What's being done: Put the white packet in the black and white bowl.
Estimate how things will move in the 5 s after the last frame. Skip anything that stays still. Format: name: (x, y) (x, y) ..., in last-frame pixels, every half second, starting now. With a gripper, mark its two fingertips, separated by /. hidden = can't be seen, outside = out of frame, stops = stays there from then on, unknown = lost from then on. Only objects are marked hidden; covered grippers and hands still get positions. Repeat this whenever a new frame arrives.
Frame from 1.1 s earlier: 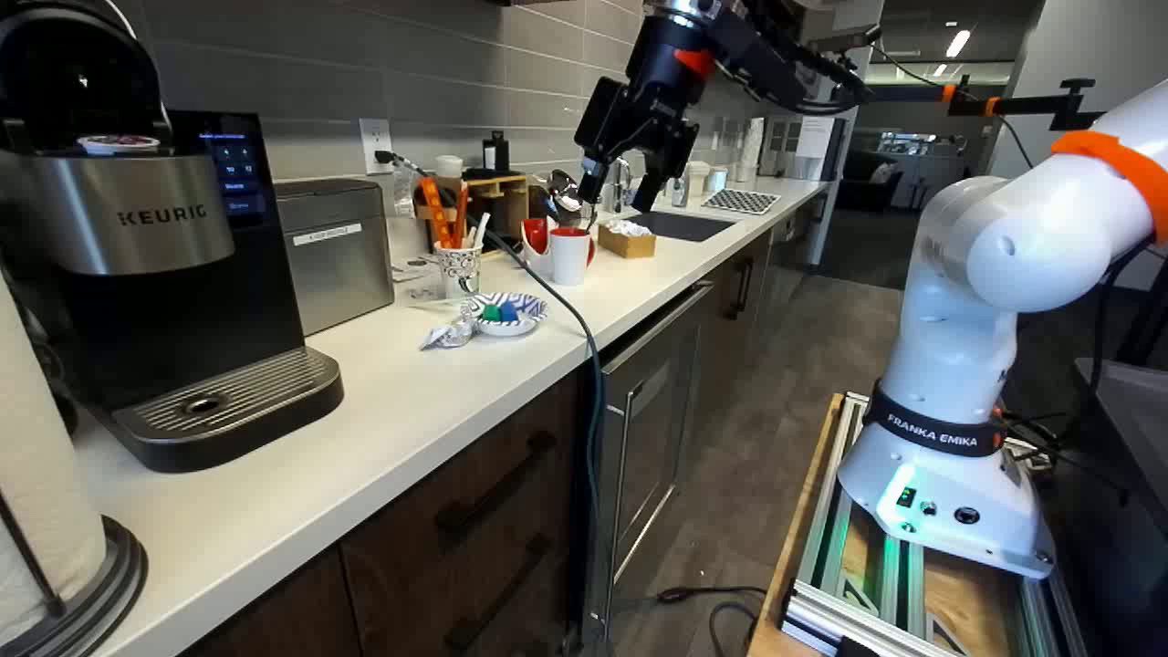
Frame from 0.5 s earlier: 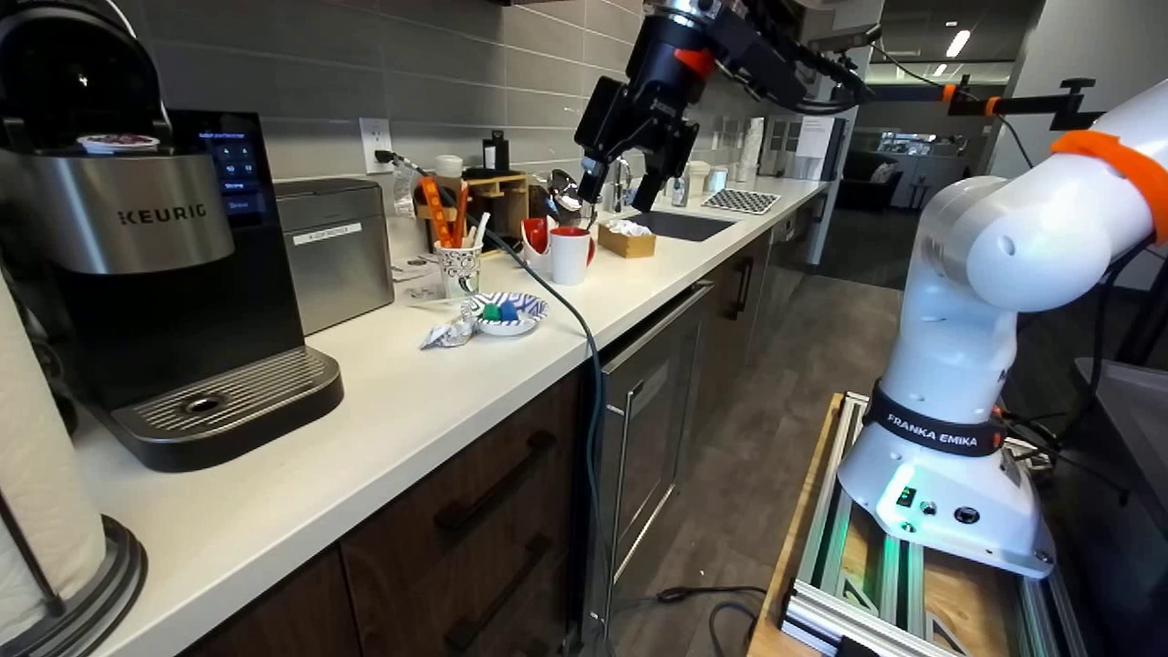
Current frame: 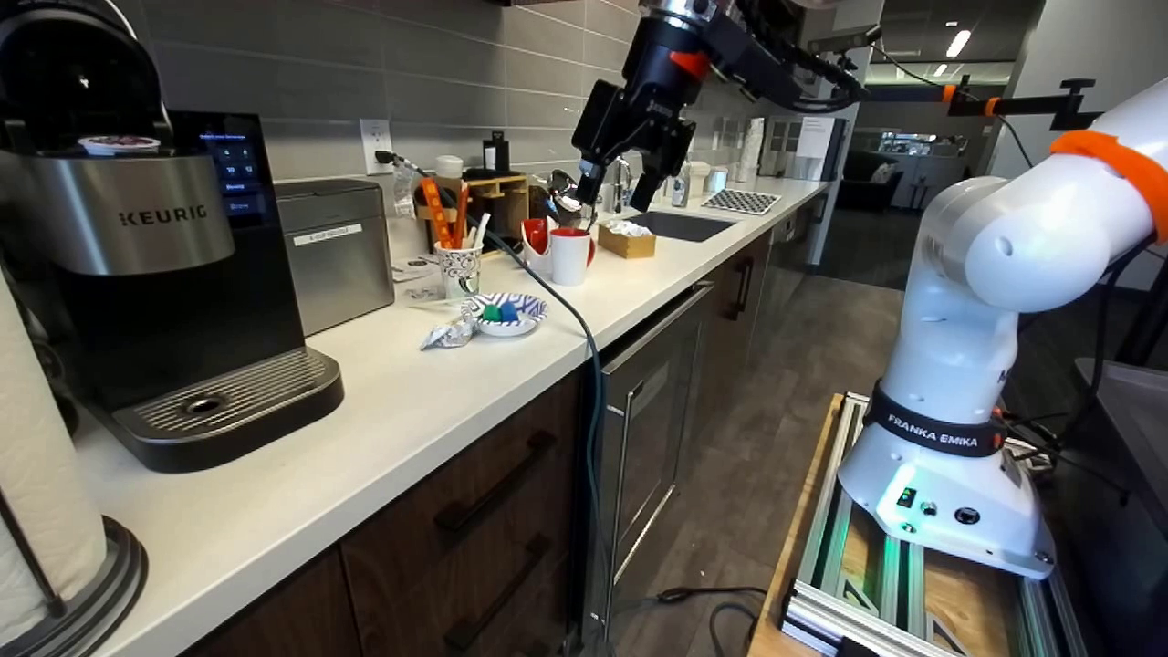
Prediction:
white crinkled packet: (449, 334) (449, 334) (449, 334) (449, 334) (449, 334) (449, 334) (449, 334) (444, 322) (436, 301) (440, 288) (496, 303)
gripper: (634, 211)/(585, 206) (554, 209)/(515, 212) (522, 211)/(488, 215) (487, 207)/(465, 225) (407, 285)/(401, 307) (407, 298)/(402, 319) (447, 319)/(442, 341) (456, 333)/(453, 345) (415, 316)/(414, 319) (451, 280)/(449, 283) (510, 285)/(505, 291)

